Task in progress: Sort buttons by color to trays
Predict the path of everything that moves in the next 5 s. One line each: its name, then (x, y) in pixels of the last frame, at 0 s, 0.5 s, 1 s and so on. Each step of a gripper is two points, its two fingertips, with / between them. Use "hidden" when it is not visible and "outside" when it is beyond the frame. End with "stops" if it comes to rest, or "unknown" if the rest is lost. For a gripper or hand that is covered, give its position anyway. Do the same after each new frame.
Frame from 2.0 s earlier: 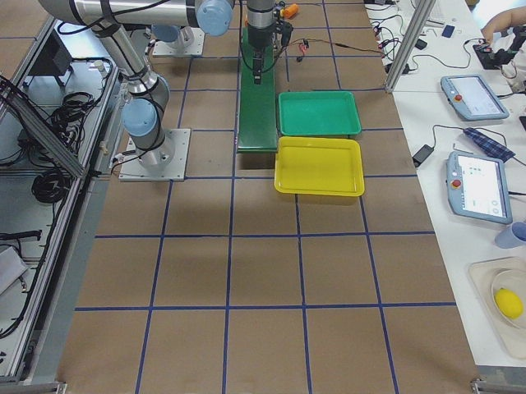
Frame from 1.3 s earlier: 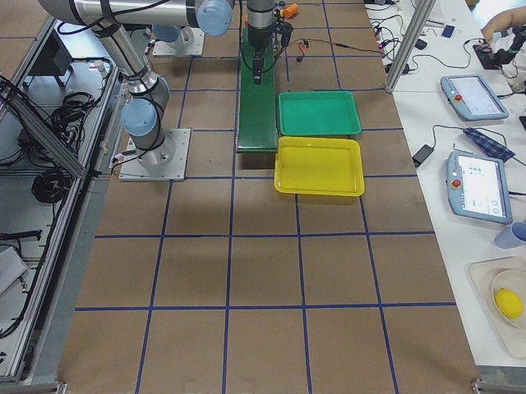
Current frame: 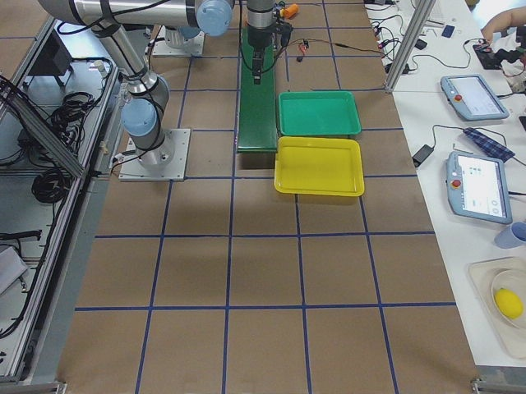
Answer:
robot's left gripper: (261, 4)/(259, 12) (270, 5)/(266, 13) (280, 0)/(274, 8) outside/(269, 5) (272, 1)/(266, 6) (270, 3)/(266, 7) (271, 1)/(268, 3) outside/(272, 1) outside/(273, 2) (275, 14)/(267, 15) (265, 30)/(257, 30)

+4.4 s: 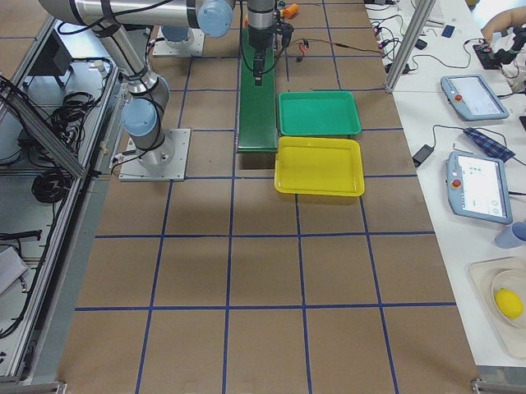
robot's left gripper: (276, 12)/(269, 13) (266, 28)/(258, 28) (259, 39)/(251, 39) (260, 39)/(248, 39) (271, 20)/(255, 23) (261, 10)/(247, 13) (257, 13)/(243, 15) (258, 16)/(243, 17) (256, 21)/(241, 21) (256, 24)/(241, 24) (255, 26)/(245, 26)

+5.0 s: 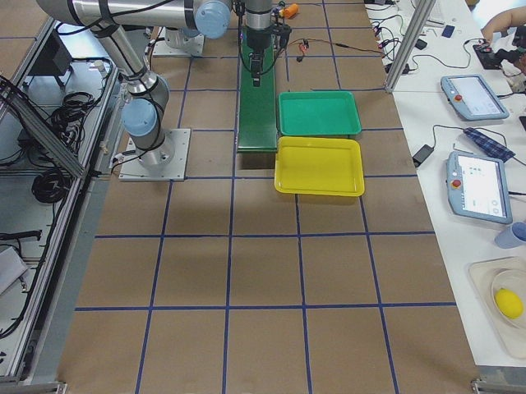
robot's left gripper: (255, 26)/(245, 26) (265, 17)/(256, 17) (272, 18)/(263, 17) (266, 33)/(257, 32) (262, 38)/(252, 38) (273, 27)/(256, 28) (287, 16)/(271, 17) (301, 12)/(286, 11) (302, 11)/(288, 9) (298, 15)/(285, 13) (297, 18)/(285, 16)
robot's right gripper: (260, 72)/(257, 86) (261, 73)/(257, 87) (261, 73)/(258, 87) (262, 74)/(256, 88) (265, 78)/(254, 90) (270, 83)/(253, 93) (271, 88)/(252, 97) (269, 91)/(250, 100) (268, 92)/(248, 100) (264, 95)/(245, 103) (264, 97)/(245, 104)

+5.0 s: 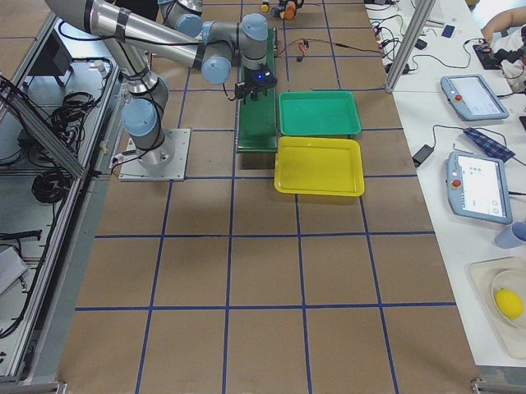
small dark push button: (254, 96) (254, 99) (254, 101) (254, 103) (254, 106) (254, 109) (254, 111) (253, 114) (253, 117) (255, 119) (259, 120)
plain orange cylinder: (289, 10) (285, 8) (281, 6) (271, 10) (259, 18) (254, 30) (254, 34) (255, 36) (255, 38) (256, 40) (256, 43)
robot's left gripper: (297, 18)/(285, 16) (294, 15)/(286, 13) (289, 10)/(280, 8) (276, 19)/(267, 16) (261, 34)/(252, 32) (261, 38)/(250, 36) (275, 24)/(258, 23) (286, 15)/(270, 15) (293, 11)/(279, 13) (291, 14)/(278, 17) (285, 18)/(272, 19)
robot's right gripper: (264, 97)/(245, 104) (266, 96)/(247, 103) (266, 96)/(246, 104) (269, 95)/(249, 103) (271, 98)/(251, 106) (270, 103)/(250, 109) (270, 107)/(250, 110) (269, 110)/(248, 112) (267, 116)/(246, 117) (265, 118)/(245, 119) (263, 121)/(252, 122)

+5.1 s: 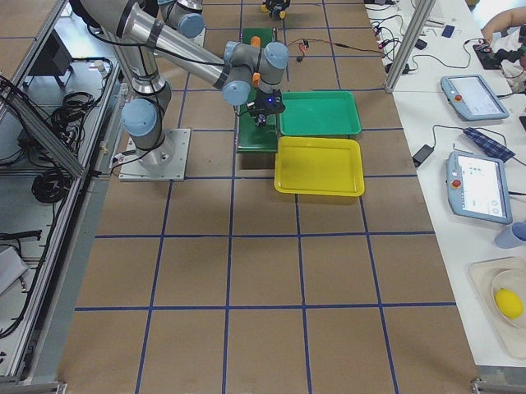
small dark push button: (261, 121) (284, 115) (308, 108) (323, 109) (328, 113) (329, 120) (330, 126) stops
plain orange cylinder: (256, 43) hidden hidden hidden hidden hidden (256, 61) (256, 64) (256, 66) (256, 69) (256, 72)
orange cylinder with white print: (257, 77) (257, 80) (257, 82) (257, 85) (257, 88) (257, 91) (257, 94) (257, 97) (257, 99) (257, 103) (257, 106)
yellow push button: (281, 13) (280, 15) (280, 17) (279, 17) hidden hidden hidden hidden (257, 32) hidden hidden
robot's left gripper: (284, 18)/(271, 20) (283, 19)/(275, 20) (282, 19)/(281, 19) (285, 19)/(276, 19) (285, 20)/(273, 21) (282, 22)/(276, 22) (285, 18)/(278, 18) (275, 20)/(268, 19) (263, 34)/(256, 33) (267, 34)/(253, 33) (281, 19)/(266, 20)
robot's right gripper: (263, 121)/(256, 122) (275, 112)/(267, 113) (309, 106)/(302, 108) (329, 107)/(322, 111) (333, 106)/(319, 113) (320, 90)/(301, 99) (293, 77)/(272, 84) (282, 72)/(261, 79) (280, 73)/(258, 79) (273, 73)/(252, 78) (271, 74)/(249, 79)

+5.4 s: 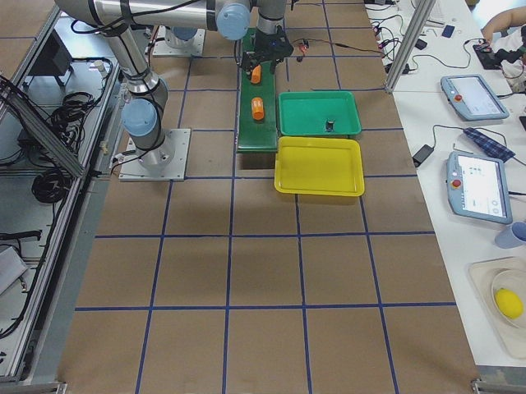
plain orange cylinder: (256, 74) (256, 77) (255, 79) (255, 82) (255, 85) (255, 88) (255, 91) (255, 94) (255, 96) (255, 98) (255, 101)
orange cylinder with white print: (257, 108) (257, 112) (257, 115) (257, 119) (257, 122) (257, 126) (257, 129) (257, 132) (257, 135) (257, 138) (257, 141)
robot's left gripper: (293, 14)/(278, 14) (292, 13)/(277, 13) (287, 13)/(273, 12) (285, 13)/(271, 12) (282, 16)/(274, 15) (284, 14)/(277, 14) (282, 16)/(274, 15) (267, 27)/(260, 26) (260, 34)/(251, 33) (267, 24)/(254, 24) (277, 9)/(265, 9)

